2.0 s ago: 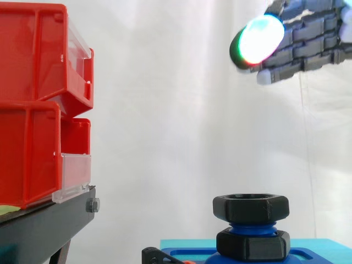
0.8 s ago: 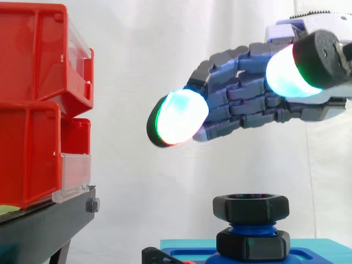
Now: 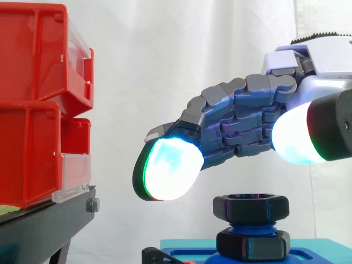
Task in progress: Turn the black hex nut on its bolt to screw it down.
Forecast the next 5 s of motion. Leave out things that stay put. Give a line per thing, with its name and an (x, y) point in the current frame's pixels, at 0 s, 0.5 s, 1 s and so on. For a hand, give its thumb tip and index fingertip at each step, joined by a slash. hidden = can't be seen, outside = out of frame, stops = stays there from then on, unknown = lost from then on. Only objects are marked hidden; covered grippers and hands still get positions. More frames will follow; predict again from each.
five-fingered robot hand: (277, 136)/(161, 193) (281, 162)/(159, 214) (274, 177)/(188, 228) (272, 185)/(197, 231) (271, 189)/(201, 236) (268, 185)/(202, 230) (268, 166)/(207, 224) (267, 139)/(210, 209) (256, 92)/(199, 163) (247, 114)/(181, 196) (265, 141)/(194, 229)

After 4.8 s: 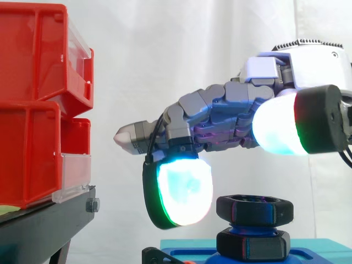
five-fingered robot hand: (257, 125)/(188, 218) (277, 163)/(203, 247) (275, 163)/(204, 245) (274, 162)/(205, 242) (275, 155)/(209, 230) (278, 146)/(215, 215) (273, 128)/(213, 195) (259, 97)/(199, 166) (260, 132)/(198, 201) (266, 157)/(203, 222) (276, 175)/(214, 233)

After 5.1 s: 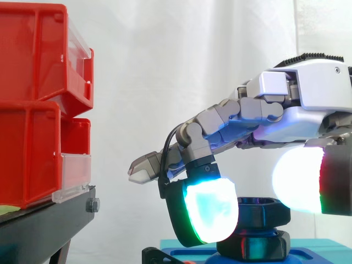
five-fingered robot hand: (278, 179)/(216, 235) (279, 180)/(210, 229) (284, 181)/(210, 221) (285, 175)/(217, 215) (272, 151)/(209, 192) (262, 140)/(197, 185) (268, 162)/(199, 211) (273, 185)/(200, 237) (277, 198)/(202, 252) (279, 196)/(204, 250) (281, 194)/(208, 247)

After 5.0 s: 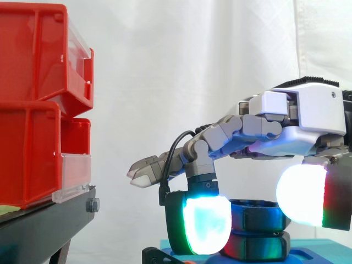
black hex nut: (254, 216) (259, 215) (262, 215) (259, 216) (256, 218) stops
five-fingered robot hand: (281, 194)/(208, 247) (282, 186)/(205, 239) (287, 180)/(210, 227) (277, 160)/(204, 209) (268, 139)/(198, 191) (269, 147)/(194, 207) (282, 171)/(193, 236) (287, 190)/(204, 248) (283, 193)/(205, 245) (282, 184)/(206, 238) (283, 175)/(211, 231)

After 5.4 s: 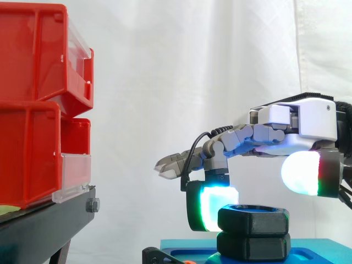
five-fingered robot hand: (285, 172)/(219, 226) (285, 173)/(211, 234) (285, 175)/(203, 241) (284, 176)/(195, 249) (285, 190)/(201, 259) (288, 194)/(207, 263) (288, 186)/(207, 257) (286, 173)/(205, 246) (287, 171)/(206, 240) (286, 170)/(206, 234) (285, 165)/(208, 225)

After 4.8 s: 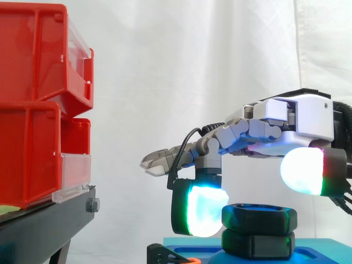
five-fingered robot hand: (285, 169)/(206, 231) (285, 158)/(211, 216) (279, 124)/(203, 184) (284, 146)/(197, 221) (296, 168)/(210, 243) (274, 173)/(196, 247) (272, 171)/(194, 247) (280, 179)/(202, 254) (279, 184)/(203, 255) (278, 197)/(205, 254) (279, 229)/(205, 252)

